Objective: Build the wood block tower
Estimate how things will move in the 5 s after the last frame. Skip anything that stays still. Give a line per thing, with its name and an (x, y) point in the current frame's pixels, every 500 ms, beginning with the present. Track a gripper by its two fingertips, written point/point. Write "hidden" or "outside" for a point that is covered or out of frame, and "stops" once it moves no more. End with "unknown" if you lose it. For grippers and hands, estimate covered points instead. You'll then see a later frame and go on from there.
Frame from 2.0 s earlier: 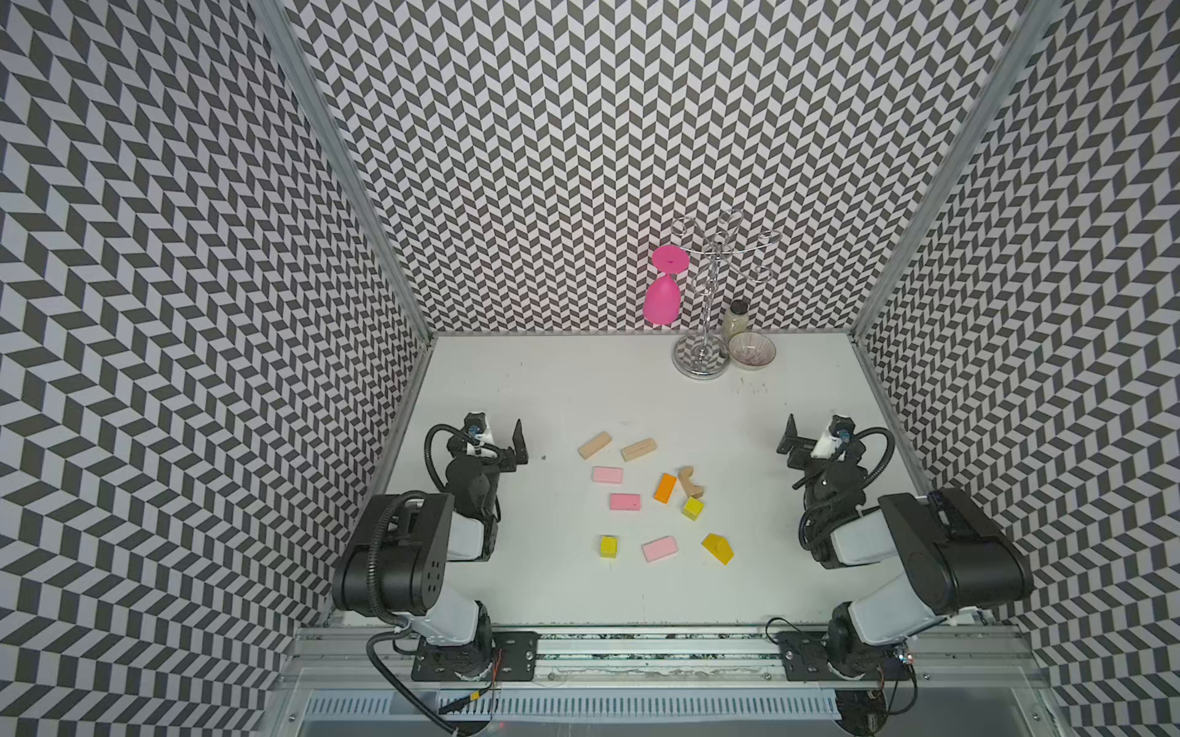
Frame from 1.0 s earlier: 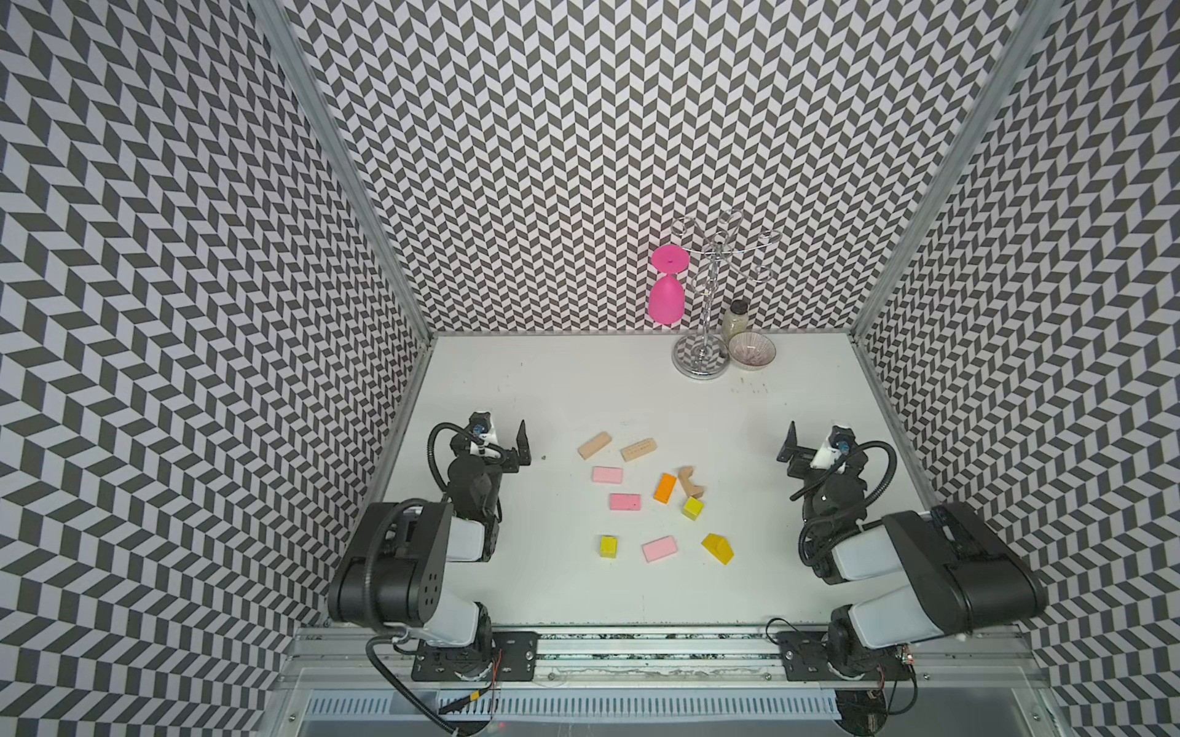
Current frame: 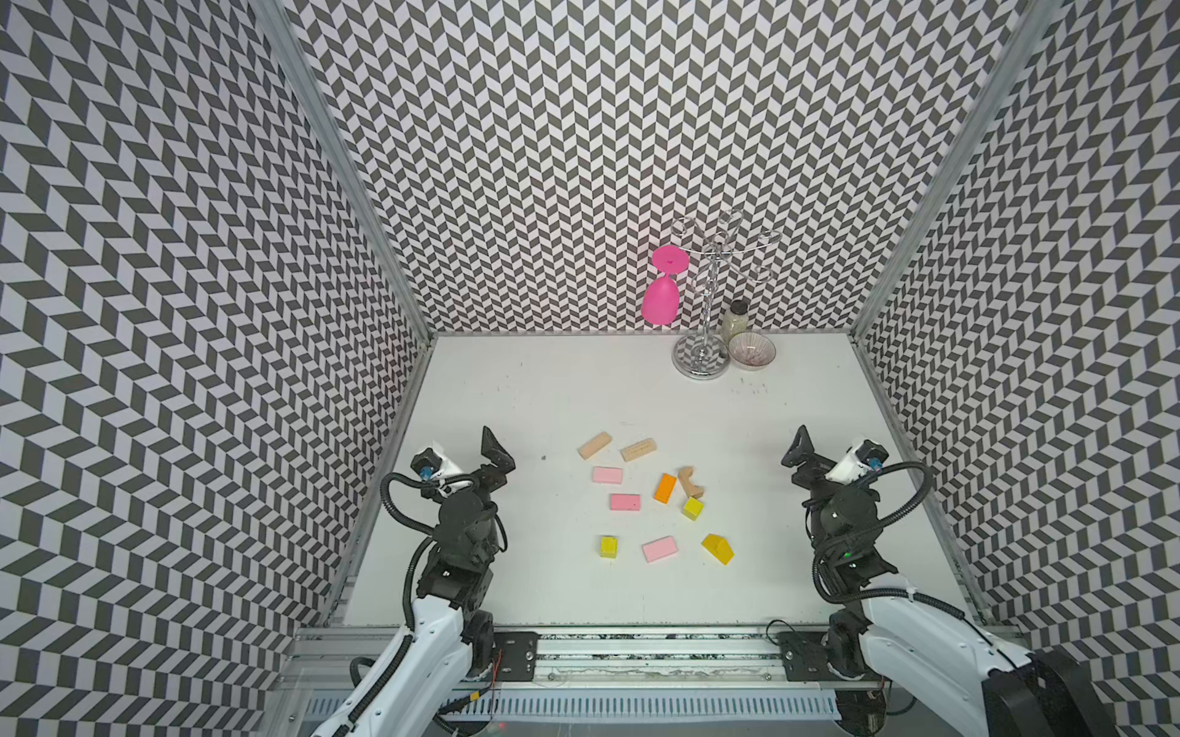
left gripper: (431, 450)/(485, 426) (436, 453)/(487, 433) (444, 450)/(494, 434) (456, 437)/(506, 429) (461, 433)/(511, 427) (462, 433)/(511, 428) (468, 431)/(516, 428) (478, 425)/(523, 425) (487, 418)/(529, 422) stops
right gripper: (802, 424)/(861, 444) (742, 405)/(790, 413) (683, 411)/(719, 407) (636, 448)/(660, 434) (626, 462)/(643, 439) (627, 462)/(639, 439) (655, 445)/(660, 428) (688, 422)/(692, 405) (684, 416)/(688, 400) (671, 424)/(675, 405) (677, 426)/(678, 402)

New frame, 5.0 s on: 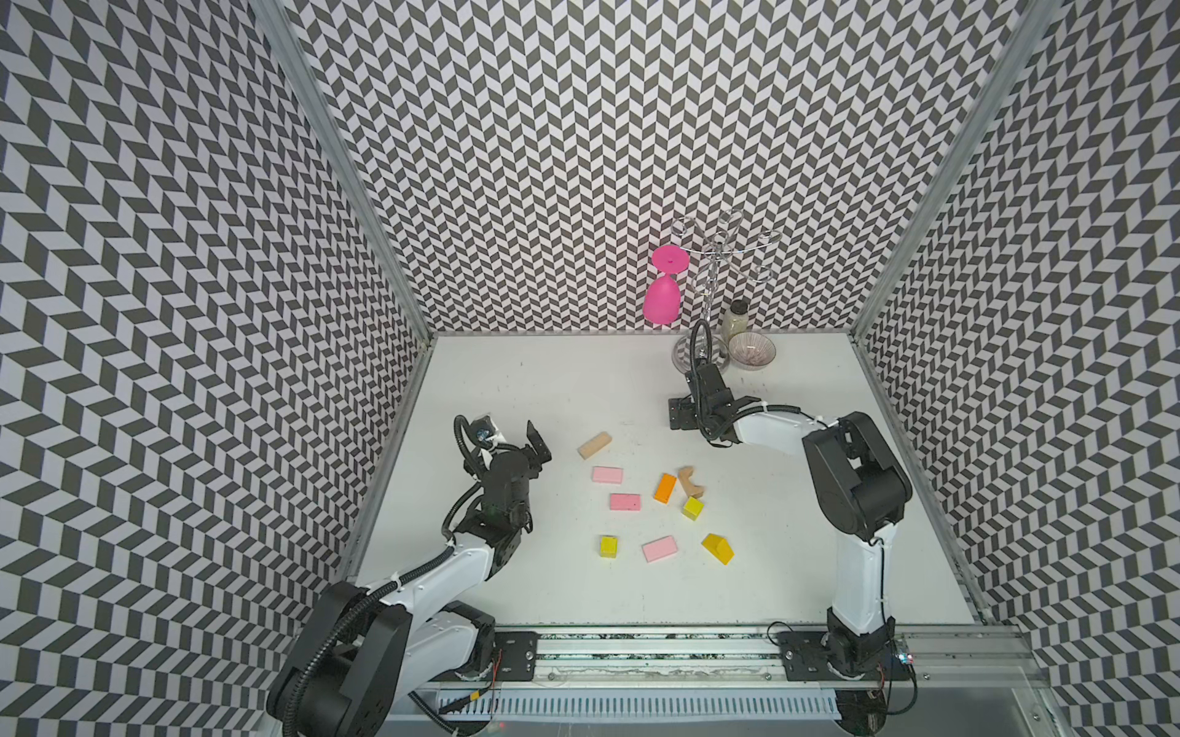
right gripper: (677, 426)/(678, 402) (645, 412)/(649, 387) (619, 391)/(623, 365) (618, 431)/(618, 404) (592, 470)/(599, 435) (588, 462)/(596, 435) (584, 457)/(590, 439) (612, 461)/(616, 440) (650, 456)/(654, 436) (668, 449)/(672, 429) (673, 440)/(677, 420)

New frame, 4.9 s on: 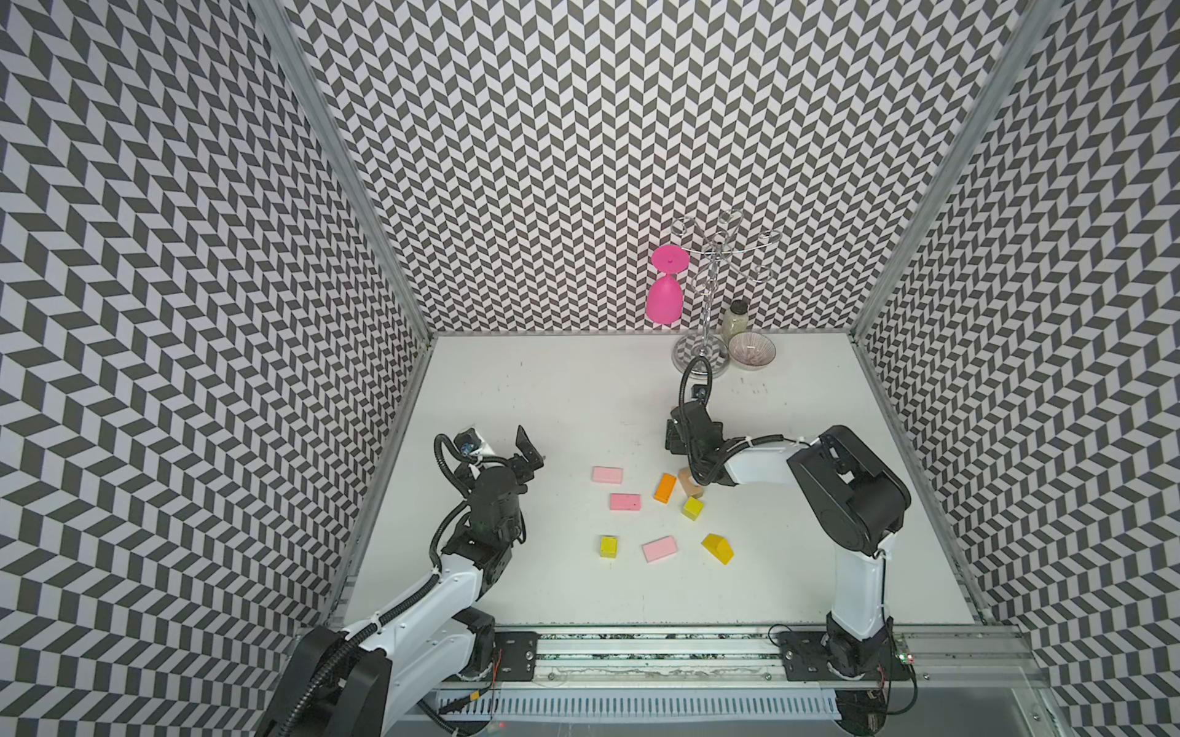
left gripper: (472, 429)/(520, 426) (472, 429)/(520, 426) (472, 429)/(520, 426) (472, 429)/(520, 426) (472, 429)/(520, 426) (472, 429)/(520, 426) (472, 429)/(520, 426) (473, 429)/(521, 426) (475, 429)/(523, 425) (484, 427)/(531, 425) (512, 431)/(558, 432)
right gripper: (673, 440)/(677, 420) (673, 440)/(677, 420) (675, 435)/(678, 416) (674, 434)/(677, 416) (671, 435)/(675, 416) (668, 438)/(672, 415) (664, 442)/(669, 415) (698, 451)/(705, 426) (721, 455)/(729, 429) stops

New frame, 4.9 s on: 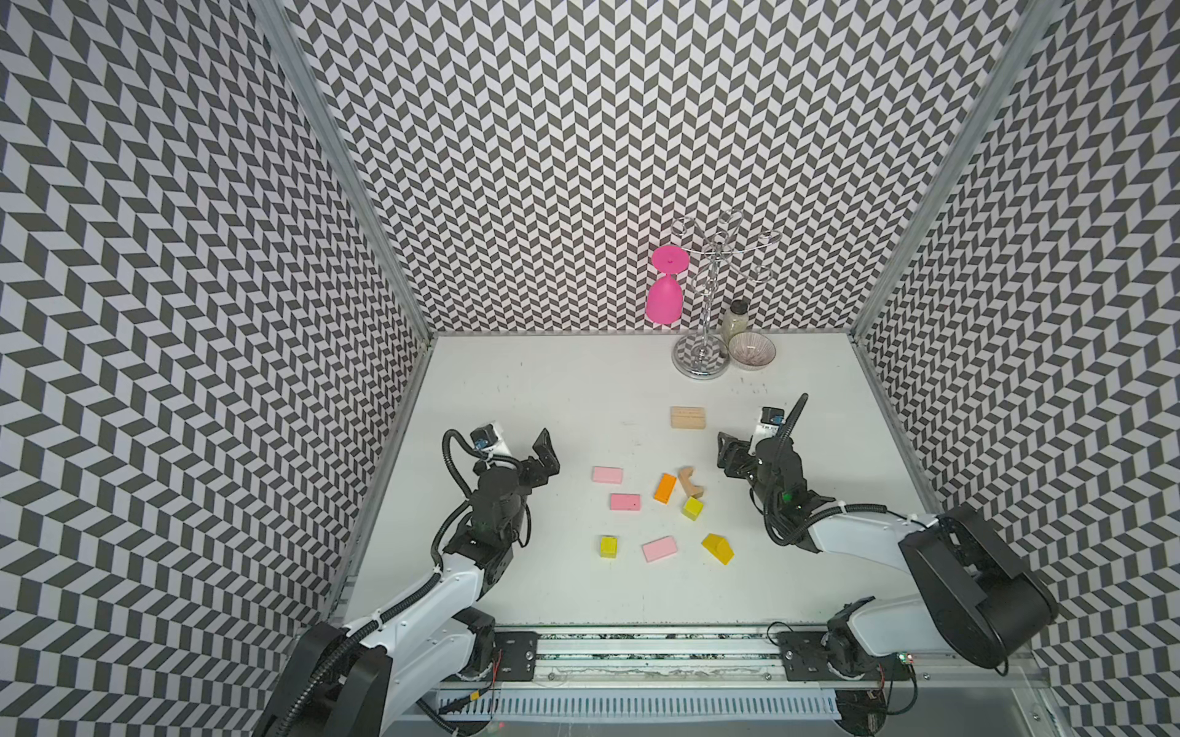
left gripper: (496, 426)/(546, 427) (555, 444)/(592, 446) (594, 459)/(622, 467) (607, 463)/(627, 483) (609, 462)/(624, 491) (609, 464)/(620, 494) (608, 466)/(616, 494) (610, 468)/(612, 487) (613, 467)/(613, 483) (616, 451)/(621, 465) (619, 430)/(630, 441)
right gripper: (721, 459)/(725, 433) (727, 452)/(735, 424) (748, 434)/(776, 420) (760, 418)/(803, 420) stops

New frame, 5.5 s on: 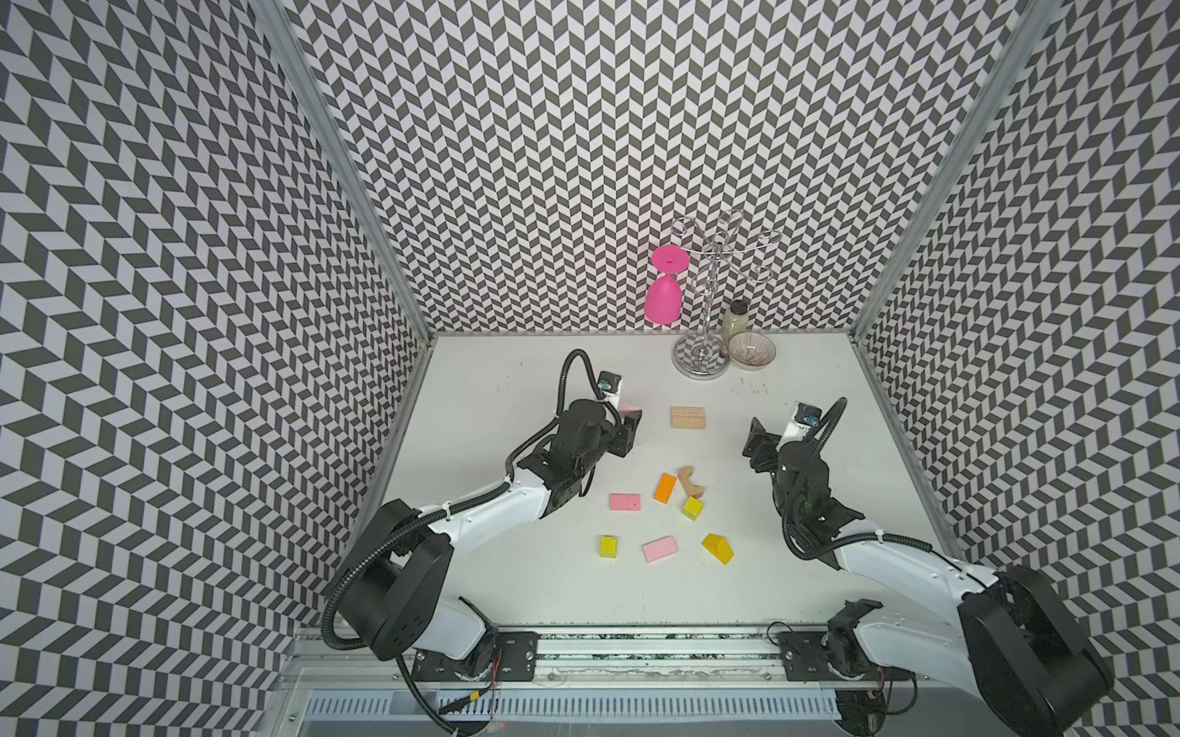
light pink rectangular block: (627, 413) (670, 398) (690, 405) (696, 410) (698, 413) (693, 413) (684, 409) stops
left gripper: (621, 407)/(640, 415) (664, 390)/(680, 406) (686, 396)/(697, 419) (693, 400)/(700, 424) (695, 402)/(700, 426) (692, 402)/(696, 426) (684, 400)/(690, 424) (684, 400)/(690, 424) (684, 399)/(688, 424) (684, 395)/(687, 429) (647, 388)/(668, 425)

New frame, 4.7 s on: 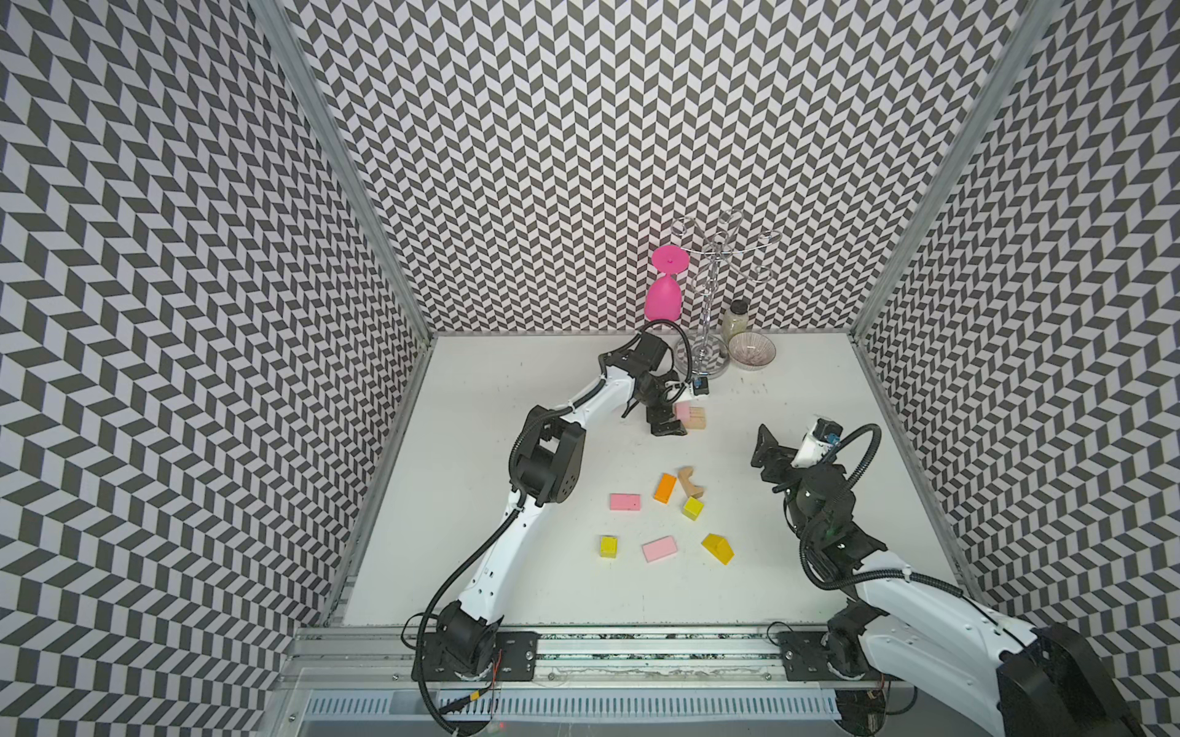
left gripper: (684, 392)/(686, 433) (623, 385)/(655, 419) (514, 415)/(560, 415) (505, 416)/(552, 417) stops
right gripper: (763, 424)/(817, 427) (754, 422)/(797, 423) (719, 398)/(738, 376) (698, 401)/(711, 377) (680, 414)/(687, 387) (671, 421)/(676, 394) stops

